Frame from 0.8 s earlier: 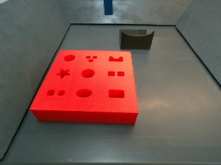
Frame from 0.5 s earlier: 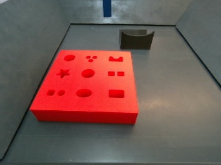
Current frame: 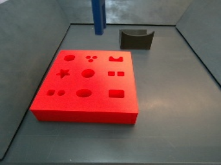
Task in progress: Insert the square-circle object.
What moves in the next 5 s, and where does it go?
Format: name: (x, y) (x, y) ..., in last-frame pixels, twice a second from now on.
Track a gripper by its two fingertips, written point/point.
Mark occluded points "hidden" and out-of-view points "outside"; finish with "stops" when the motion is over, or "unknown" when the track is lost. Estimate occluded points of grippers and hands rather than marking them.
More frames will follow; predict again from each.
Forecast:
blue two-pronged peg: (98, 8) (96, 21) (95, 38) (94, 49) (92, 45) (82, 42) (49, 42) (30, 58) (41, 70) (44, 73) (45, 75)
gripper: outside (106, 18)/(91, 15) (102, 39)/(94, 33) (99, 49)/(94, 41) (95, 46)/(96, 37) (83, 44)/(88, 35) (47, 42)/(55, 31) (19, 63)/(29, 50) (35, 75)/(44, 61) (39, 79)/(46, 66) (43, 80)/(49, 67)

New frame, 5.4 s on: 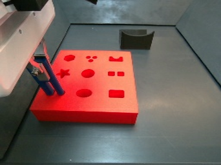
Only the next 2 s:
blue two-pronged peg: (46, 77) (54, 82) (62, 87) (73, 86) (74, 85)
red shape-sorting block: (87, 84) (91, 84) (95, 84) (103, 83) (104, 82)
gripper: (42, 82)/(48, 68) (46, 86)/(52, 73) (62, 95)/(66, 82) (72, 95)/(76, 83) (75, 94)/(78, 82)

